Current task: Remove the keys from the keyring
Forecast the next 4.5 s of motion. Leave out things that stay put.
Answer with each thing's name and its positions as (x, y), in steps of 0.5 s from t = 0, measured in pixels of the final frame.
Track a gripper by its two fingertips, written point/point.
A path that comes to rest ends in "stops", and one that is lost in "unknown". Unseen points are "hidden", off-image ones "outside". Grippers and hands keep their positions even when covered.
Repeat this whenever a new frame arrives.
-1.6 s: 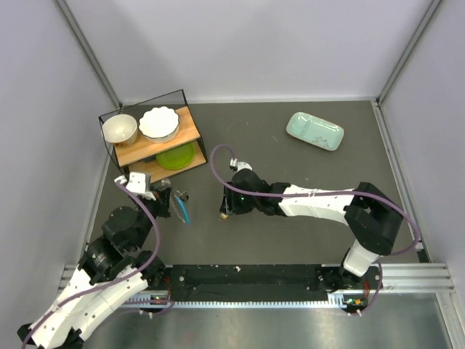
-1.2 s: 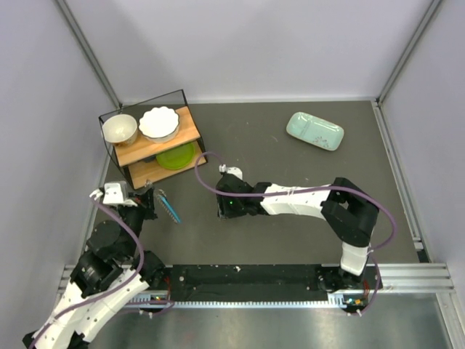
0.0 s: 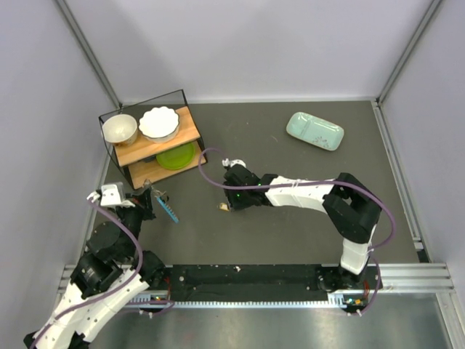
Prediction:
large metal keyring with blue handle: (166, 206) (160, 208) (159, 208) (162, 208) (165, 207) (185, 208) (204, 209) (223, 209) (226, 210) (227, 210)
key with yellow tag: (225, 207) (227, 209) (227, 209) (244, 204) (266, 198) (283, 193) (294, 190) (304, 187) stops
robot's left gripper: (148, 186)/(148, 186) (143, 187)/(143, 187) (143, 187)/(143, 187) (143, 187)/(143, 187) (149, 186)/(149, 186) (190, 185)/(190, 185) (216, 180)/(216, 180) (225, 179)/(226, 180) (209, 174)/(230, 180) (187, 168)/(208, 180)
robot's right gripper: (230, 207)/(237, 205) (215, 205)/(226, 201) (215, 207)/(224, 204) (223, 203)/(223, 203) (257, 194)/(257, 194) (300, 186)/(300, 186) (289, 170)/(309, 172) (285, 171)/(310, 172) (282, 177)/(306, 176) (291, 177)/(311, 174)

